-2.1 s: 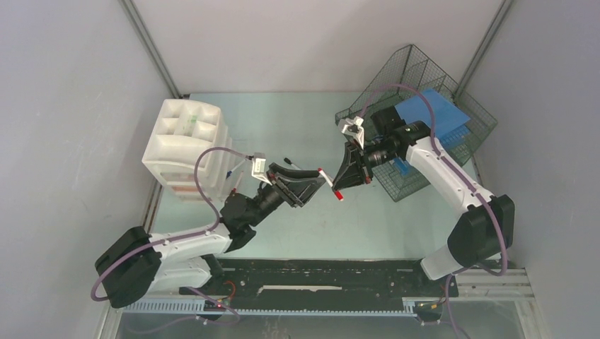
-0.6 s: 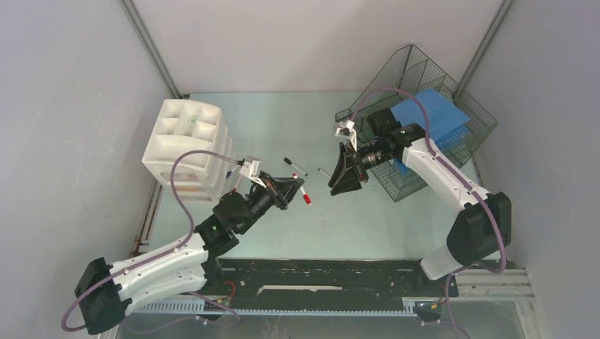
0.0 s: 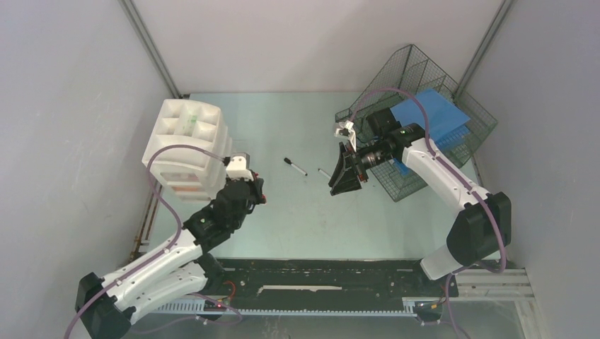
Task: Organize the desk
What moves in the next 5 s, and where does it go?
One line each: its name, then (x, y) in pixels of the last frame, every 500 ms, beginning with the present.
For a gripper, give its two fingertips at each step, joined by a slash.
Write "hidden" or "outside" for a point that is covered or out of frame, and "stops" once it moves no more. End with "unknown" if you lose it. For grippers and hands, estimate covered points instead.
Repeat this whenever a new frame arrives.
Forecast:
red-capped white marker: (260, 189) hidden hidden hidden hidden hidden hidden hidden (233, 183) stops
robot's left gripper: (261, 179)/(261, 179) (239, 174)/(239, 174) (234, 168)/(234, 168) (231, 168)/(231, 168) (225, 168)/(235, 167) (227, 163)/(247, 161) (237, 174)/(262, 173) (252, 187)/(274, 187) (253, 189)/(274, 190) (253, 192)/(274, 192) (253, 195)/(274, 195)
robot's right gripper: (331, 193)/(329, 185) (330, 193)/(329, 185) (330, 193)/(329, 185) (330, 193)/(329, 185) (330, 193)/(329, 185) (330, 193)/(329, 185) (331, 192)/(330, 185) (333, 190)/(334, 182) (328, 179)/(332, 171) stops

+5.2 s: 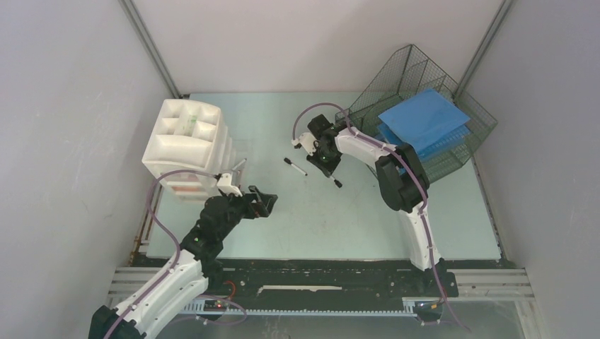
black-capped white marker: (330, 177) (331, 176) (333, 178) (337, 178) (339, 176) (340, 175) (340, 175) (330, 177) (308, 181) (264, 184) hidden
robot's left gripper: (255, 195)/(275, 195) (266, 199)/(283, 200) (287, 195)/(298, 204) (305, 181)/(314, 195) (327, 180)/(333, 189) (339, 177)/(342, 180) (346, 178)/(346, 178) (341, 183)/(342, 183) (316, 182)/(316, 182) (266, 184)/(266, 184) (237, 176)/(238, 176)

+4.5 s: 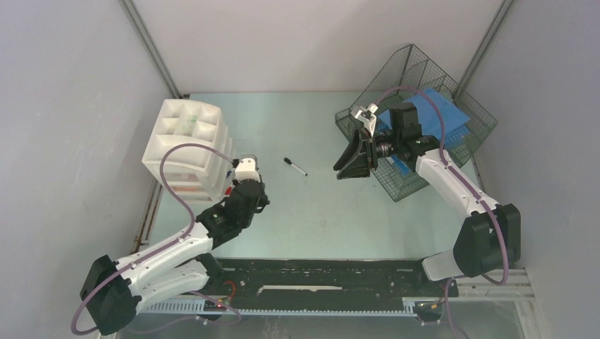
black-capped white marker: (295, 167) (295, 167) (295, 167) (295, 167) (295, 167) (295, 167) (295, 167) (296, 166) (298, 164) (305, 171) (310, 176)
robot's left gripper: (262, 184)/(263, 184) (236, 175)/(236, 175) (228, 171)/(230, 171) (226, 169)/(242, 169) (242, 178)/(267, 179) (249, 184)/(271, 186) (240, 187)/(262, 188) (231, 183)/(255, 184) (231, 184)/(255, 185) (241, 187)/(263, 188) (263, 188)/(279, 189)
robot's right gripper: (337, 176)/(333, 168) (336, 176)/(333, 168) (336, 176)/(333, 168) (336, 176)/(334, 168) (334, 177)/(335, 168) (306, 170)/(311, 160) (298, 174)/(304, 164) (295, 175)/(302, 166) (301, 166)/(302, 165) (308, 168)/(308, 168) (316, 178)/(316, 178)

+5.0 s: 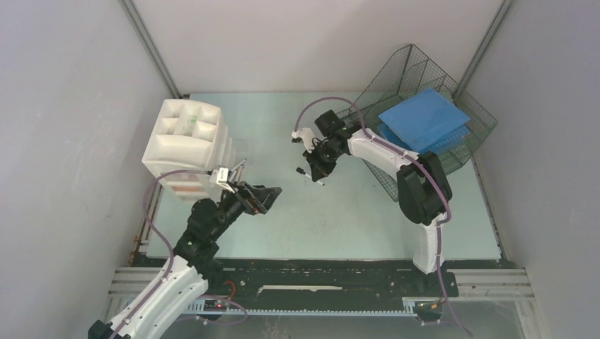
black-capped white marker: (310, 176) (302, 175) (301, 177) (293, 179) hidden (235, 178) (235, 178) (235, 178) hidden hidden hidden
clear plastic drawer: (233, 172) (233, 172) (233, 172) (233, 172) (233, 172) (233, 172) (233, 172) (233, 172) (221, 172) (215, 172) (215, 172)
robot's left gripper: (265, 187)/(280, 188) (279, 183)/(291, 181) (290, 172)/(296, 168) (295, 169)/(295, 169) (250, 163)/(250, 163) (233, 159)/(238, 159) (239, 159)/(243, 159) (251, 172)/(251, 172) (233, 169)/(241, 169) (232, 170)/(244, 170) (238, 143)/(265, 144)
robot's right gripper: (315, 178)/(315, 178) (307, 178)/(307, 178) (303, 180)/(303, 180) (303, 182)/(305, 177) (308, 179)/(313, 166) (308, 181)/(313, 168) (308, 181)/(313, 168) (308, 181)/(313, 168) (309, 181)/(314, 167) (314, 177)/(319, 162) (349, 138)/(368, 118)

